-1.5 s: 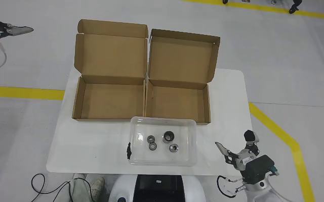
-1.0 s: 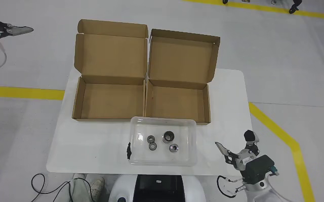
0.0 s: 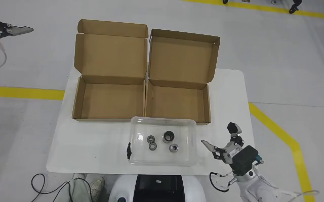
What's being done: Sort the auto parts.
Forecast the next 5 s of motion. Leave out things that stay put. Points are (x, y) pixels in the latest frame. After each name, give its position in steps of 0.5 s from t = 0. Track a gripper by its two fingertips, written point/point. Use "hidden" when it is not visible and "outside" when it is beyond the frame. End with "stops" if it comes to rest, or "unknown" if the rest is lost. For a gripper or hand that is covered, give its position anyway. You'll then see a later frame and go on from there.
robot's right gripper: (201, 142)/(231, 122) (201, 142)/(231, 122) (201, 142)/(231, 122) (184, 140)/(211, 114) (167, 146)/(184, 116) (162, 151)/(175, 119) (162, 151)/(175, 119) (162, 151)/(175, 119) (163, 153)/(175, 121) (162, 151)/(170, 125) (164, 150)/(174, 126)

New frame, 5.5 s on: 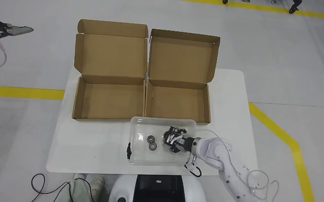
large dark metal sleeve: (168, 137) (166, 134) (166, 128) (167, 117) (167, 107) (167, 102) (169, 99) (168, 101) (168, 103) (167, 100) (167, 100)
robot's right gripper: (163, 147)/(172, 127) (164, 141)/(168, 133) (159, 135)/(163, 125) (165, 124)/(170, 113) (167, 115)/(172, 102) (166, 113)/(172, 98) (171, 109)/(176, 92) (173, 109)/(178, 93) (164, 109)/(170, 98) (162, 100)/(167, 94) (160, 102)/(165, 96)

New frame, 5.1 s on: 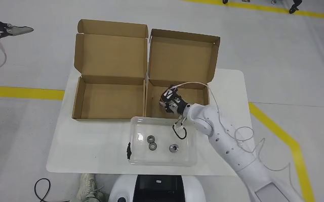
robot's right gripper: (160, 102)/(165, 96) (162, 101)/(168, 95) (154, 106)/(171, 87) (145, 133)/(156, 101) (154, 151)/(162, 122) (166, 160)/(175, 134) (169, 159)/(177, 137) (168, 161)/(176, 140) (171, 155)/(177, 141) (171, 146)/(172, 143) (163, 133)/(165, 129)

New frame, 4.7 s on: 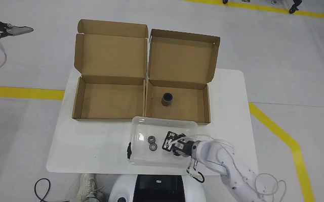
small silver metal cylinder: hidden hidden (151, 114) (148, 108) (146, 101) (148, 96) (153, 96) (158, 96) (170, 95) (180, 97) (181, 101)
robot's right gripper: (167, 143)/(168, 140) (163, 129)/(165, 125) (152, 120)/(154, 115) (147, 113)/(149, 108) (145, 108)/(147, 101) (147, 103)/(149, 96) (151, 99)/(153, 91) (158, 99)/(160, 93) (169, 99)/(171, 95) (180, 97)/(183, 94) (179, 101)/(181, 99)

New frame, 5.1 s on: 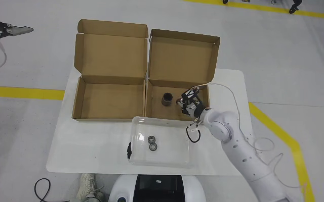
tapered roller bearing: (152, 139) (152, 139) (152, 139) (152, 139) hidden hidden hidden hidden hidden hidden (149, 121)
robot's right gripper: (178, 102)/(181, 100) (173, 105)/(182, 99) (168, 105)/(181, 95) (148, 124)/(157, 105) (148, 145)/(151, 129) (149, 148)/(152, 134) (148, 148)/(151, 134) (150, 141)/(151, 139) (149, 138)/(149, 135) (150, 133)/(151, 131) (150, 130)/(150, 128)

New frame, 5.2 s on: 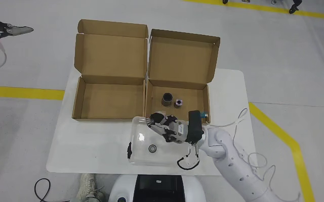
tapered roller bearing: (149, 121) (146, 107) (143, 92) (141, 86) (138, 86) (134, 92) (131, 97) (128, 100) (126, 102) hidden hidden
robot's right gripper: (150, 125)/(151, 122) (148, 107)/(148, 103) (145, 99)/(146, 94) (143, 91)/(144, 86) (145, 92)/(146, 88) (142, 97)/(143, 94) (135, 99)/(136, 97) (126, 102)/(127, 100) (123, 103)/(125, 101) (116, 111)/(127, 90) (105, 118)/(113, 88)

